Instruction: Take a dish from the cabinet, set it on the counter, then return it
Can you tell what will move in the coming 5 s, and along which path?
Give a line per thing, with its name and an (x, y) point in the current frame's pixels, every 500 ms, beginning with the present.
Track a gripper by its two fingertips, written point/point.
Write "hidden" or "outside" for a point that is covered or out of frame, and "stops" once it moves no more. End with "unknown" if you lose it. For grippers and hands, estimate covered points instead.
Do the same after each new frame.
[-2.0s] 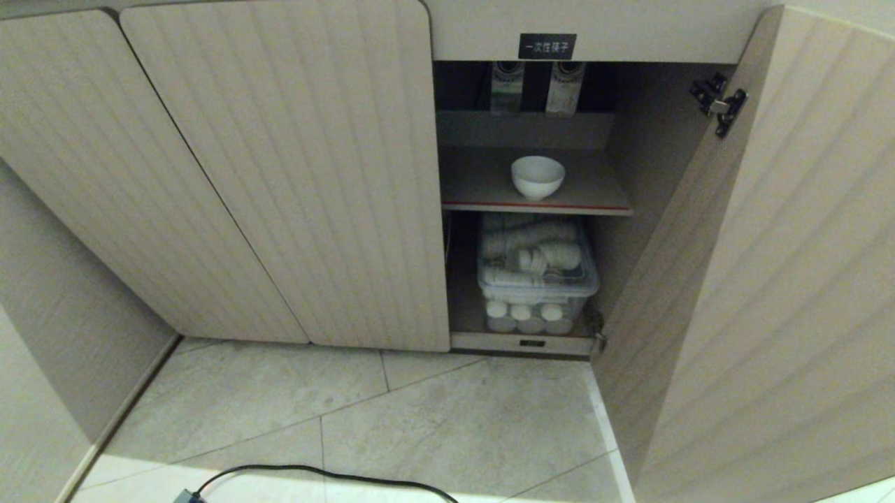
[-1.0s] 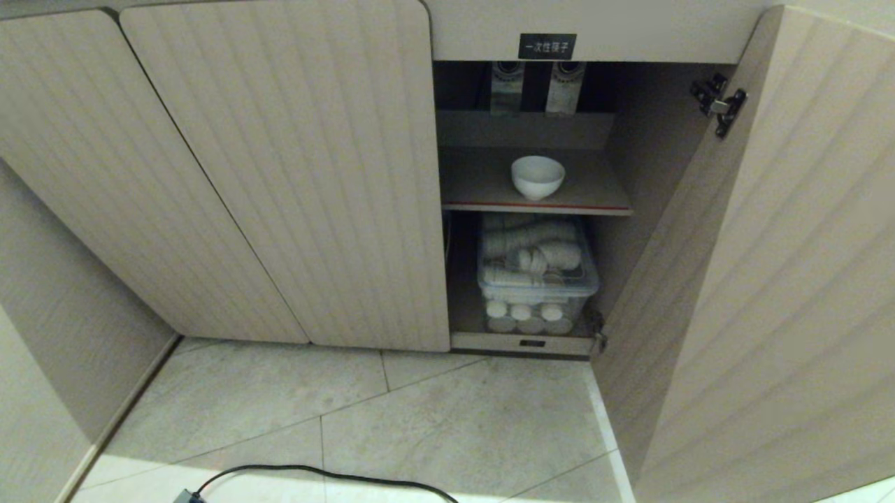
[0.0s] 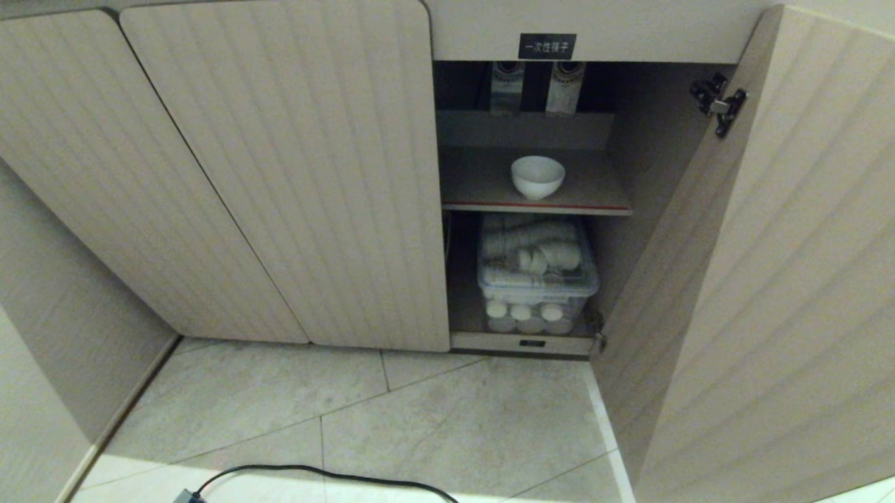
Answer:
white bowl: (537, 176) (537, 176) (537, 176) (540, 176) (560, 176) (604, 176) (614, 176) stops

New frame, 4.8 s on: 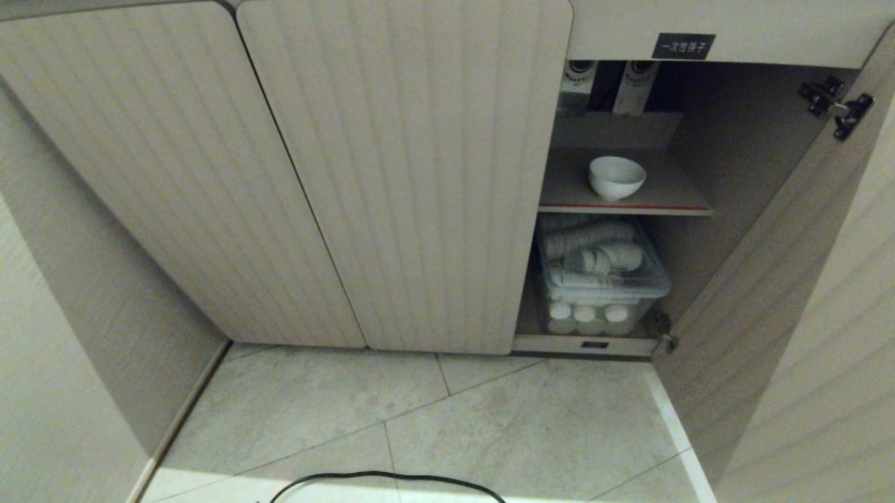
white bowl: (617, 177) (617, 177) (617, 177) (617, 177) (627, 193) (644, 217) (662, 249) (674, 262) stops

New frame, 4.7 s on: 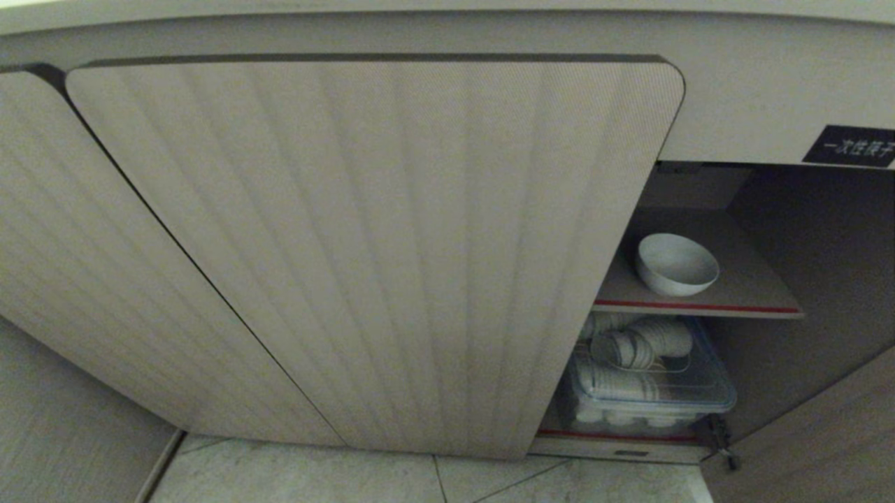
robot's right gripper: outside outside outside outside outside outside (813, 392)/(816, 392) (764, 327)/(766, 327) (756, 286)/(759, 286) (746, 276)/(749, 276) (744, 277)/(746, 277)

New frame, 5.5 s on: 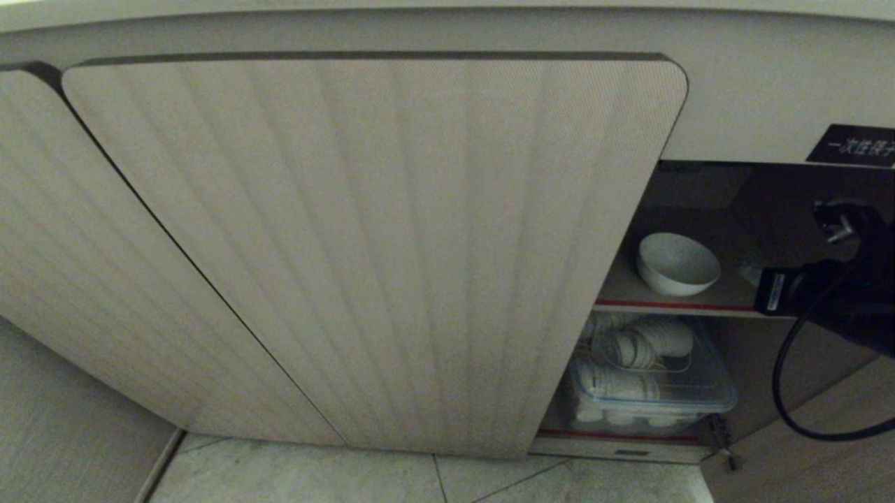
robot's right gripper: (745, 271)/(747, 271) (742, 267)/(748, 267) (721, 251)/(765, 254) (710, 246)/(769, 248) (705, 248)/(768, 251) (696, 251)/(761, 253) (690, 260)/(754, 262) (687, 261)/(750, 264) (685, 270)/(748, 273) stops

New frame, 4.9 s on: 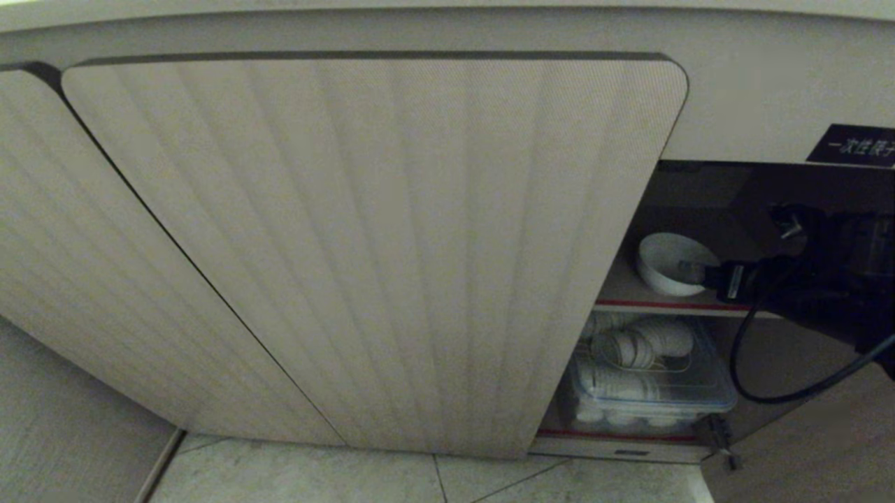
robot's right gripper: (682, 267)/(744, 271) (680, 269)/(742, 275) (679, 263)/(739, 273) (678, 262)/(738, 273) (677, 266)/(737, 277) stops

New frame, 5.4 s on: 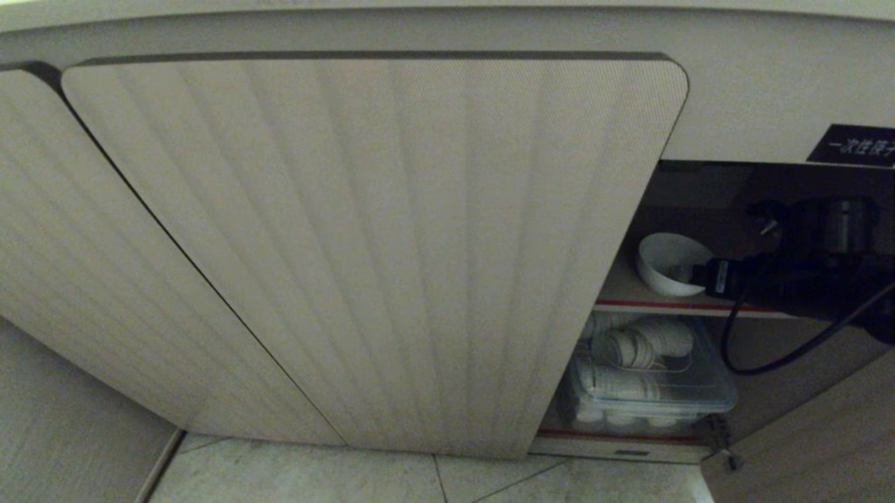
white bowl: (677, 264) (677, 264) (676, 265) (674, 268) (671, 274) (673, 278) (676, 281) (679, 278) (682, 277) (684, 280) (685, 284)
robot's right gripper: (673, 273)/(733, 281) (673, 276)/(733, 284) (673, 282)/(734, 289) (686, 282)/(721, 287) (703, 283)/(705, 283) (705, 285)/(707, 285) (708, 286)/(711, 286) (711, 279)/(713, 279) (713, 285)/(715, 286) (715, 289)/(717, 290) (720, 298)/(723, 299)

